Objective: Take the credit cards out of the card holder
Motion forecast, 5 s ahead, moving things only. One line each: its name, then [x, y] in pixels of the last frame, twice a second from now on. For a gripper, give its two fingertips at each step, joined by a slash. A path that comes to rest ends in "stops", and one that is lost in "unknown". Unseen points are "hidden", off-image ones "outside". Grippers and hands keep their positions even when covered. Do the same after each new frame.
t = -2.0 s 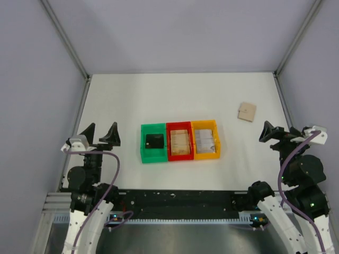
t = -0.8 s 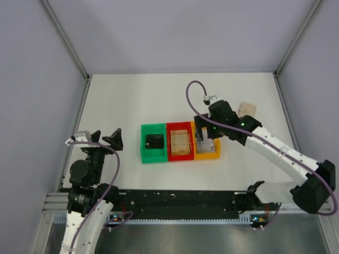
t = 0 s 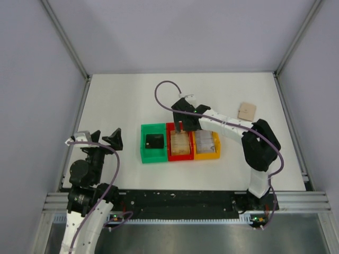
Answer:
green, red and yellow bin set: [180, 141] [178, 134] [178, 119] [179, 113] stops
beige card holder: [247, 112] [247, 112] [247, 112] [247, 112] [247, 112] [247, 112] [245, 111] [242, 114] [232, 104] [189, 137] [182, 158]
robot's left gripper: [100, 131]/[119, 129] [101, 131]/[119, 129] [100, 131]/[119, 129] [99, 131]/[119, 129] [100, 132]/[119, 130] [99, 132]/[118, 130] [99, 132]/[119, 130] [108, 130]/[126, 131] [138, 130]/[151, 133] [152, 139]/[164, 142] [161, 155]/[175, 156]
robot's right gripper: [181, 130]/[198, 127] [175, 121]/[192, 121] [180, 103]/[196, 103] [197, 87]/[216, 87] [244, 104]/[260, 112] [245, 113]/[255, 122] [247, 114]/[250, 117] [245, 119]/[245, 119] [236, 110]/[236, 110] [195, 142]/[195, 142] [188, 161]/[189, 161]

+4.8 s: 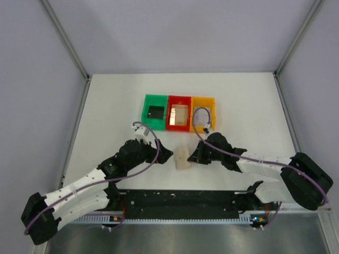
robot's left gripper: [159, 151]/[172, 152] [162, 155]/[176, 155] [162, 154]/[176, 154] [162, 154]/[176, 154] [164, 153]/[177, 154] [169, 155]/[178, 156] [174, 160]/[179, 160] [177, 160]/[179, 160] [173, 157]/[181, 157] [175, 156]/[184, 157] [181, 156]/[184, 157]
robot's right gripper: [188, 160]/[188, 160] [194, 158]/[198, 158] [201, 139]/[204, 140] [203, 133]/[206, 134] [201, 132]/[204, 133] [192, 149]/[196, 151] [188, 155]/[193, 157] [187, 156]/[189, 157] stops

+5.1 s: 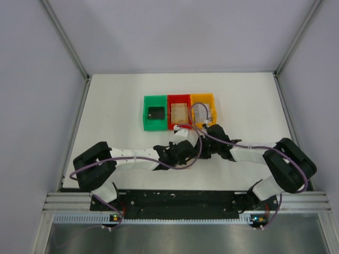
beige card holder: [183, 158] [177, 156] [177, 155] [178, 155] [179, 155] [180, 153] [186, 149] [207, 146] [194, 150] [181, 154] [180, 154]
robot's left gripper: [182, 156]/[182, 156] [170, 151]/[170, 151] [160, 155]/[160, 155] [151, 159]/[158, 157] [153, 157]/[158, 155] [156, 159]/[162, 157] [160, 159]/[166, 157] [164, 156]/[172, 155] [169, 155]/[177, 154] [165, 156]/[178, 155] [163, 155]/[167, 155]
robot's right gripper: [189, 157]/[189, 157] [190, 155]/[191, 155] [184, 153]/[199, 149] [172, 158]/[187, 149] [170, 157]/[185, 147] [178, 153]/[184, 149] [184, 143]/[188, 141] [203, 141]/[203, 141] [201, 144]/[201, 144] [186, 146]/[186, 146] [184, 147]/[184, 147]

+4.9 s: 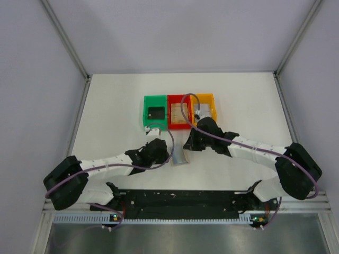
robot's left gripper: [162, 156]/[169, 155] [164, 154]/[164, 154] [163, 152]/[163, 152] [164, 153]/[164, 153] [164, 154]/[164, 154] [164, 154]/[164, 154] [163, 154]/[163, 154] [162, 155]/[162, 155] [161, 156]/[161, 156] [160, 157]/[160, 157] [157, 152]/[164, 151]
robot's right gripper: [184, 147]/[184, 147] [192, 147]/[192, 147] [201, 152]/[202, 152] [190, 145]/[197, 144] [173, 155]/[186, 149] [169, 157]/[183, 151] [175, 154]/[187, 149] [186, 146]/[196, 143] [186, 149]/[195, 145] [186, 148]/[191, 146] [186, 148]/[192, 147]

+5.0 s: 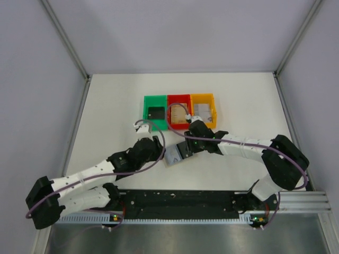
black credit card: [185, 150] [185, 150] [184, 150] [183, 151] [182, 151] [182, 152] [179, 153] [178, 153] [178, 151] [177, 151] [176, 150]
robot's left gripper: [158, 150]/[165, 149] [171, 149]/[175, 148] [175, 151]/[177, 150] [175, 152]/[177, 151] [178, 152]/[181, 151] [179, 152]/[179, 152] [176, 154]/[176, 154] [176, 154]/[176, 154] [176, 152]/[176, 152] [175, 151]/[175, 151] [173, 151]/[173, 151]
robot's right gripper: [187, 149]/[192, 148] [187, 149]/[191, 148] [187, 151]/[191, 149] [187, 152]/[189, 151] [186, 152]/[189, 151] [186, 152]/[188, 151] [187, 152]/[190, 151] [183, 150]/[186, 149] [183, 150]/[185, 150] [183, 150]/[183, 150] [186, 150]/[186, 150]

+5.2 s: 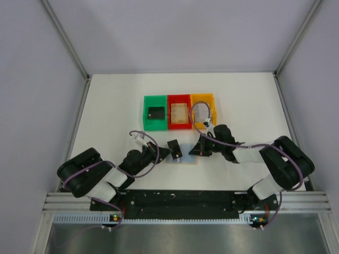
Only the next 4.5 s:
black credit card: [175, 149] [170, 147] [173, 148] [178, 151] [178, 145] [176, 134] [176, 134] [176, 134] [174, 137] [174, 139]
robot's left gripper: [172, 150]/[172, 150] [167, 148]/[167, 148] [170, 148]/[170, 148] [176, 151]/[176, 151] [167, 140]/[174, 147] [162, 134]/[169, 141] [165, 133]/[170, 138] [170, 133]/[172, 136] [168, 126]/[171, 130] [170, 134]/[172, 137]
robot's right gripper: [189, 153]/[189, 153] [194, 150]/[201, 150] [184, 144]/[191, 137] [181, 150]/[181, 146] [180, 145]/[180, 145] [181, 135]/[181, 135] [179, 134]/[179, 134] [179, 134]/[179, 134] [179, 137]/[179, 137] [179, 139]/[179, 139]

